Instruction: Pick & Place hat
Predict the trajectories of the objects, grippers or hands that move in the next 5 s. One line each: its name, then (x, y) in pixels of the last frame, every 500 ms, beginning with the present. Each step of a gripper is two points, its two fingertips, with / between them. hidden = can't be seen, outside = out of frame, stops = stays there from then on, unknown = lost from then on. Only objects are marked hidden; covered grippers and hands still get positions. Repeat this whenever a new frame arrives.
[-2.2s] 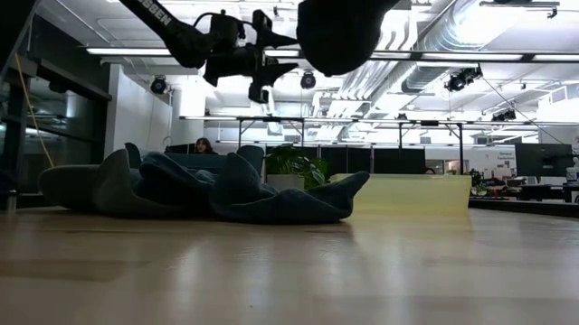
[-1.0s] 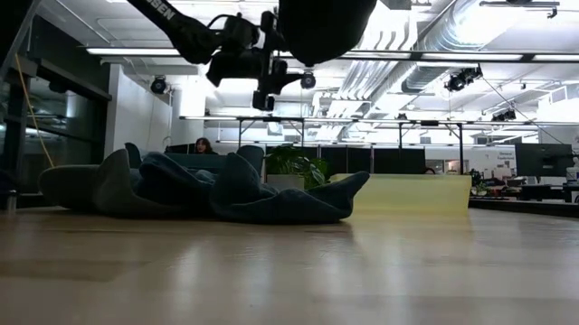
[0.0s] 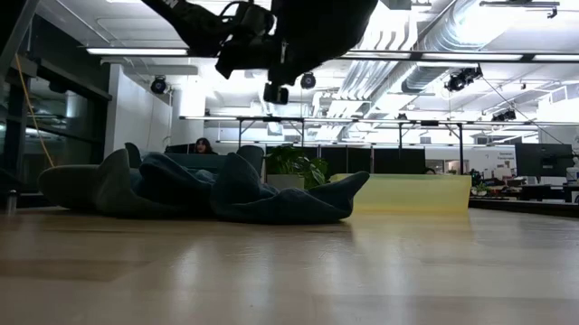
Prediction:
dark baseball cap: (326, 20) (335, 21) (344, 22) (353, 23) (347, 31) (344, 31) (349, 7) (349, 2) stops
robot's left gripper: (322, 59)/(325, 31) (334, 45)/(335, 18) (335, 34)/(335, 32) (338, 39)/(338, 39) (340, 35)/(340, 35) (333, 7)/(333, 7) outside outside stops
robot's right gripper: outside outside outside outside outside outside/(423, 10) (408, 8)/(407, 31) (384, 35)/(382, 59) (364, 24)/(357, 51) (353, 14)/(344, 44) outside/(339, 15)

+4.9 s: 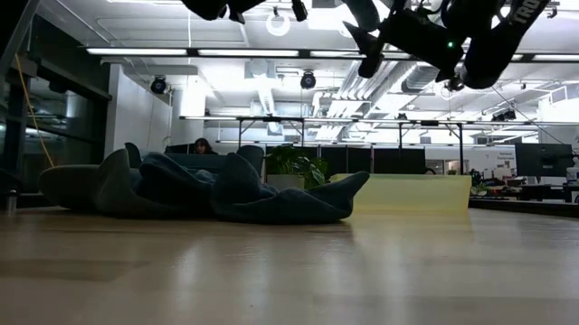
dark baseball cap: (351, 1) (346, 2) (341, 3) (342, 9) (326, 27) (341, 66) (364, 111) (385, 117) (375, 140) (385, 161) (393, 169)
robot's left gripper: outside outside outside outside (308, 12)/outside (290, 28)/(286, 7) (306, 12)/outside (313, 26)/outside (324, 16)/outside (327, 18)/outside (326, 22)/outside
robot's right gripper: outside/(340, 19) outside/(337, 19) (340, 13)/(339, 15) (337, 20)/(337, 21) (332, 44)/(332, 44) (343, 92)/(343, 92) (383, 110)/(384, 110) (398, 110)/(398, 110) (387, 136)/(388, 136) (389, 159)/(390, 159) (407, 171)/(410, 172)

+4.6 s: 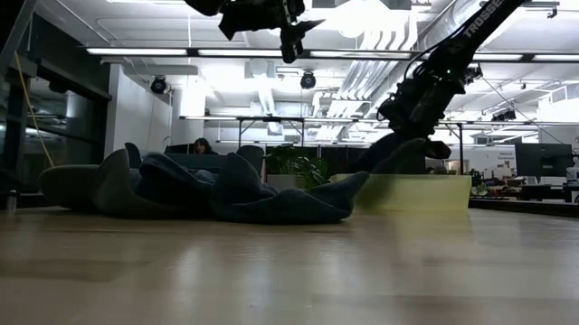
dark baseball cap: (387, 165) (395, 170) (401, 174) (405, 187) (407, 194) stops
robot's left gripper: (327, 18)/outside (326, 23)/outside (325, 25)/outside (321, 34)/(320, 6) (298, 73)/(304, 48) (268, 83)/(282, 66) (247, 82)/(270, 73) (219, 128)/(249, 127) (221, 150)/(251, 153) (219, 163)/(249, 168) (203, 156)/(232, 164)
robot's right gripper: (394, 163)/(395, 164) (408, 171)/(413, 173) (413, 164)/(426, 172) (430, 139)/(442, 145) (427, 95)/(435, 105) (427, 73)/(432, 85) (428, 64)/(426, 78) stops

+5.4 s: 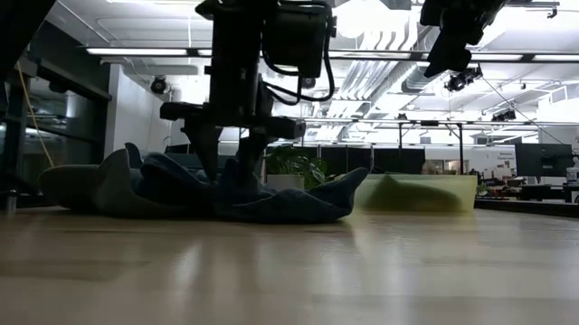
teal denim baseball cap: (282, 196) (290, 195) (296, 192) (306, 145) (331, 71) (343, 43) (342, 43) (356, 36) (356, 36) (353, 36) (374, 64)
robot's left gripper: (211, 177)/(239, 184) (230, 185)/(252, 188) (242, 186)/(243, 186) (267, 110)/(268, 110) (303, 20)/(303, 20) (304, 13)/(304, 13) (304, 14)/(304, 14) (317, 6)/(317, 6) (320, 6)/(320, 6) (323, 5)/(325, 2) (305, 12)/(313, 5)
robot's right gripper: (428, 62)/(425, 76) (428, 62)/(425, 76) (428, 62)/(425, 76) (428, 57)/(425, 72) (420, 21)/(409, 42) outside/(403, 20) (401, 24)/(390, 48) outside/(382, 33) (384, 17)/(379, 38) (382, 35)/(382, 36) (397, 62)/(397, 62)

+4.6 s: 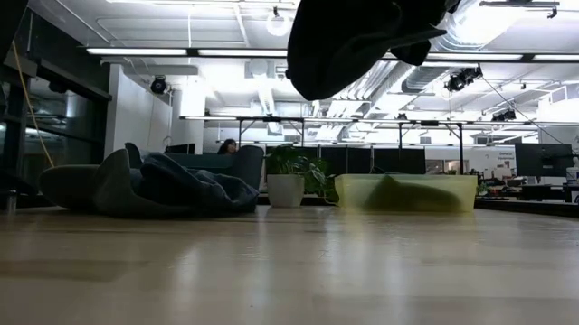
teal denim baseball cap: (353, 36) (379, 71) (403, 85) (419, 90) (400, 112) (390, 132) (392, 147) (394, 162) (392, 169) (394, 171) (397, 174)
robot's left gripper: (322, 5)/(326, 1) (295, 9)/(305, 5) (274, 57)/(284, 49) (284, 69)/(294, 55) (296, 55)/(304, 36) (298, 46)/(305, 23) (298, 42)/(305, 18) (298, 42)/(305, 18) (298, 43)/(304, 18) (298, 43)/(304, 18) (295, 46)/(301, 22)
robot's right gripper: (382, 35)/(382, 36) (404, 70)/(404, 70) (427, 80)/(427, 80) (440, 82)/(440, 83) (416, 102)/(416, 102) (402, 121)/(402, 122) (405, 139)/(405, 139) (401, 151)/(401, 152) (404, 167)/(404, 168) (409, 174)/(411, 176) (411, 174)/(423, 182)

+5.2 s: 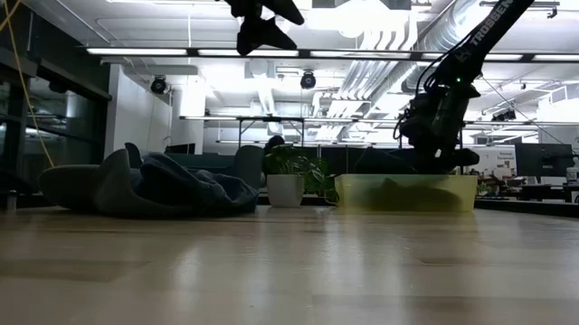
robot's left gripper: (294, 47)/(301, 23) (294, 47)/(301, 23) (294, 47)/(301, 23) (294, 47)/(301, 23) (294, 48)/(301, 24) (294, 48)/(301, 24) (292, 50)/(300, 27) (277, 64)/(286, 44) (241, 66)/(250, 54) (192, 99)/(205, 89) (144, 120)/(163, 112)
robot's right gripper: (420, 177)/(433, 184) (432, 157)/(444, 160) (398, 145)/(402, 148) (375, 141)/(375, 141) (374, 155)/(374, 155) (393, 179)/(393, 179) (391, 182)/(391, 182) (394, 166)/(394, 166) (392, 109)/(392, 109) (393, 64)/(393, 64) (390, 58)/(390, 58)

